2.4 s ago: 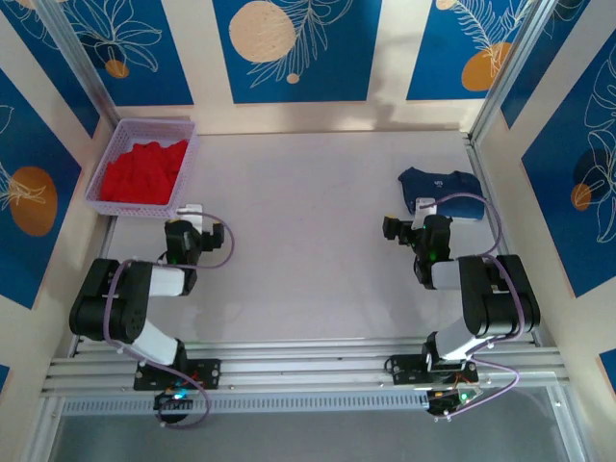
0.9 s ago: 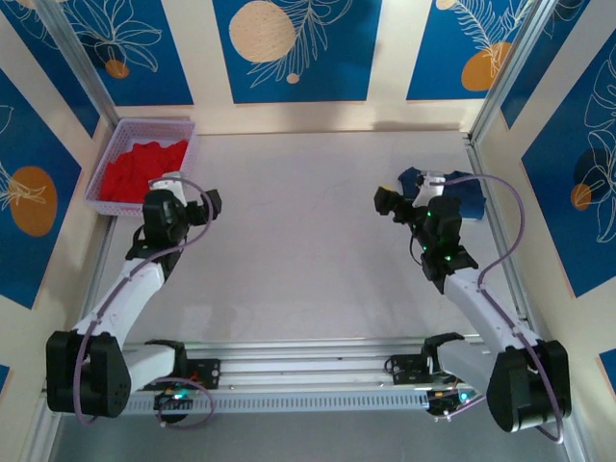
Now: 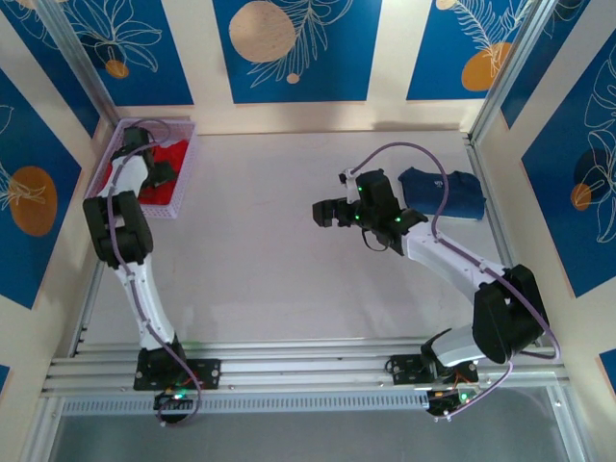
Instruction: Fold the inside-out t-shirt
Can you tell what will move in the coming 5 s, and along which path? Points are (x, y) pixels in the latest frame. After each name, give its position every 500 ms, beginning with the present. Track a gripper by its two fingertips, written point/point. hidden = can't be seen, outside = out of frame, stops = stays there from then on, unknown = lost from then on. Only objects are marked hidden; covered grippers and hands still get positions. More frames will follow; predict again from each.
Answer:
red t-shirt: (143, 174) (143, 168) (165, 163) (244, 189) (312, 223) (313, 209) (315, 195) (315, 188) (314, 193) (316, 211) (315, 218)
robot's left gripper: (140, 189)/(166, 178) (154, 181)/(154, 181) (118, 78)/(119, 78) (255, 150)/(259, 150) (259, 205)/(288, 205) (244, 256)/(269, 254) (262, 243)/(262, 243) (171, 120)/(171, 120) (158, 100)/(158, 100) (215, 181)/(215, 181) (278, 157)/(278, 157)
robot's right gripper: (317, 208)/(347, 202) (317, 211)/(347, 204) (335, 197)/(368, 189) (366, 182)/(402, 178) (339, 228)/(367, 226) (306, 252)/(332, 243) (320, 224)/(321, 224) (421, 115)/(422, 115) (423, 104)/(424, 104) (397, 164)/(398, 164) (344, 183)/(366, 173)

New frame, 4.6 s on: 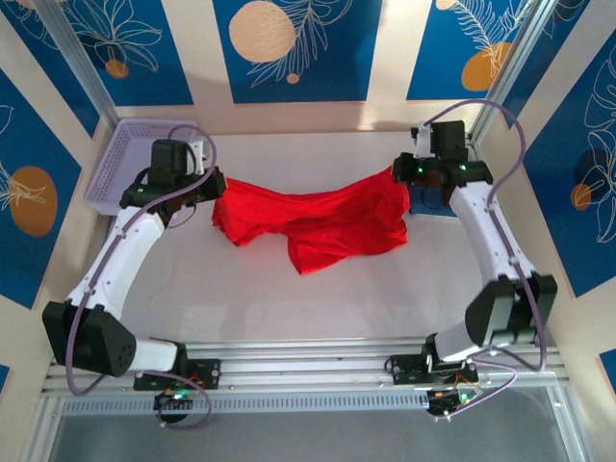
red t-shirt: (318, 219) (314, 218) (314, 219) (317, 222) (320, 226) (320, 227) (324, 210) (313, 168) (291, 114) (268, 60) (302, 193)
robot's left gripper: (223, 181)/(223, 181) (282, 159)/(282, 159) (288, 163)/(288, 163) (276, 162)/(289, 163) (221, 246)/(243, 240) (223, 245)/(241, 239) (236, 224)/(236, 224) (126, 97)/(126, 97) (185, 109)/(185, 109) (101, 10)/(101, 10) (240, 264)/(245, 263)
robot's right gripper: (396, 167)/(398, 168) (326, 200)/(345, 186) (273, 217)/(289, 201) (298, 197)/(298, 197) (355, 212)/(356, 212) (354, 214)/(354, 214) (362, 197)/(362, 196) (462, 125)/(463, 125) (414, 97)/(414, 97) (444, 9)/(445, 9) (406, 218)/(410, 219)

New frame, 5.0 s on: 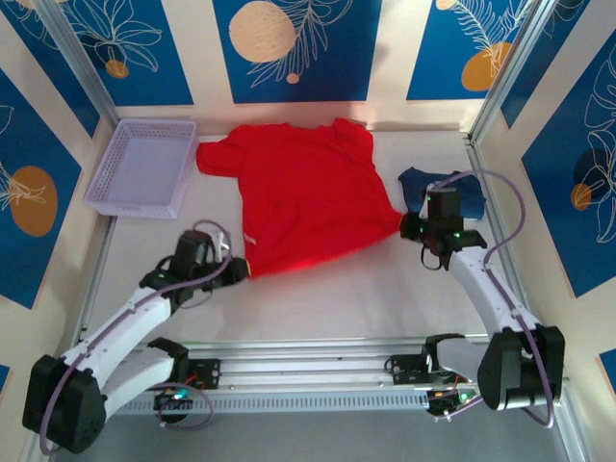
red t-shirt: (302, 193) (311, 207) (311, 207) (310, 206) (308, 203) (307, 206) (306, 211) (290, 212) (286, 204) (289, 205) (286, 218)
robot's left gripper: (241, 267)/(247, 265) (288, 248)/(305, 257) (326, 236)/(335, 246) (327, 234)/(327, 234) (317, 210)/(317, 210) (316, 201)/(316, 201) (332, 190)/(332, 190) (343, 171)/(343, 171) (350, 158)/(350, 158) (319, 159)/(319, 159) (244, 157)/(244, 157)
robot's right gripper: (406, 221)/(411, 222) (390, 229)/(407, 233) (391, 221)/(408, 226) (376, 232)/(391, 234) (311, 269)/(320, 261) (307, 233)/(316, 227) (304, 213)/(318, 205) (297, 213)/(317, 202) (288, 209)/(311, 197) (303, 207)/(305, 206) (305, 206)/(305, 206)

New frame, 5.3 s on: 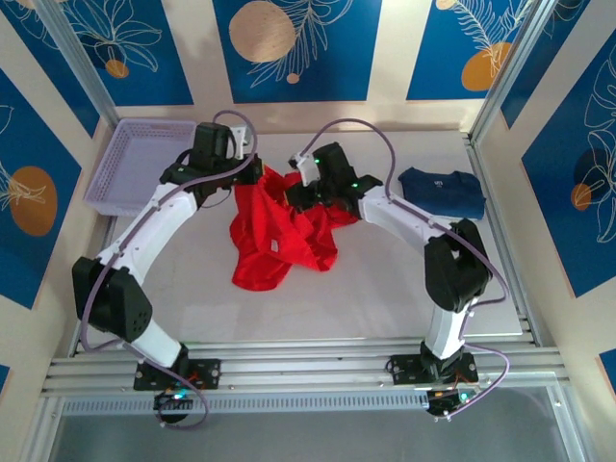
red t-shirt: (285, 225) (322, 195) (316, 228) (316, 229) (311, 183) (312, 234) (314, 235) (317, 237) (320, 241) stops
robot's left gripper: (259, 166)/(259, 166) (241, 206)/(241, 206) (263, 216)/(280, 214) (309, 216)/(310, 216) (244, 159)/(244, 159) (243, 223)/(258, 222) (277, 223)/(290, 225) (252, 187)/(252, 187) (282, 251)/(295, 261) (307, 222)/(324, 237) (325, 216)/(325, 216)
robot's right gripper: (288, 194)/(288, 194) (327, 136)/(328, 135) (334, 166)/(334, 166) (338, 167)/(338, 167) (388, 132)/(388, 132) (354, 194)/(354, 194) (357, 192)/(358, 192) (377, 160)/(377, 159) (354, 189)/(354, 189) (358, 200)/(358, 200) (366, 200)/(366, 200)

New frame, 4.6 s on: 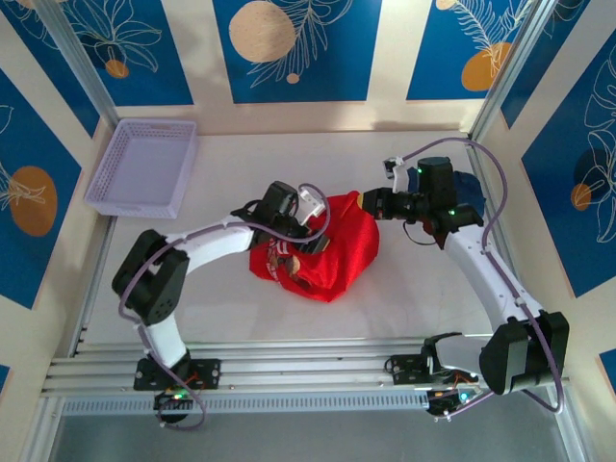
red t-shirt: (318, 245) (316, 242) (318, 218) (327, 244) (331, 258) (326, 253) (318, 226) (318, 229) (319, 242) stops
robot's left gripper: (310, 225)/(327, 240) (314, 197)/(314, 197) (282, 164)/(282, 164) (321, 273)/(326, 282) (308, 248)/(323, 256) (328, 238)/(328, 238) (260, 190)/(262, 191) (278, 253)/(293, 261) (328, 266)/(340, 276) (327, 277)/(335, 283) (335, 282)/(337, 284)
robot's right gripper: (360, 199)/(360, 199) (369, 195)/(369, 195) (378, 166)/(379, 166) (375, 217)/(375, 217) (379, 236)/(379, 236) (378, 225)/(379, 225) (395, 187)/(396, 187) (379, 238)/(379, 238) (379, 232)/(379, 233) stops

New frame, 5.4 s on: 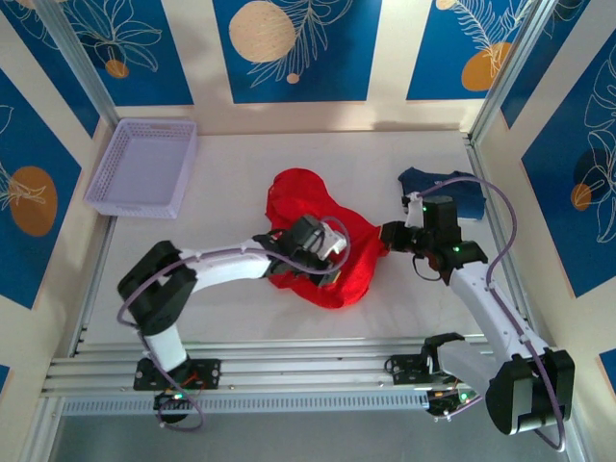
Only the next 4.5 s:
red t-shirt: (320, 242) (319, 239) (319, 241) (319, 241) (319, 241) (319, 240) (320, 240) (318, 233) (315, 227) (311, 225)
robot's left gripper: (337, 273)/(337, 273) (312, 266)/(312, 266) (307, 268)/(315, 275) (314, 283)/(323, 292) (322, 285)/(326, 288) (320, 276)/(323, 278) (317, 284)/(327, 291) (323, 278)/(323, 278) (286, 219)/(286, 219) (284, 221)/(284, 221)
robot's right gripper: (382, 230)/(383, 230) (384, 230)/(385, 230) (376, 233)/(376, 233) (375, 233)/(376, 233) (375, 233)/(376, 233) (376, 226)/(376, 226) (376, 226)/(376, 226) (378, 226)/(379, 226) (362, 196)/(381, 196) (323, 282)/(336, 271)

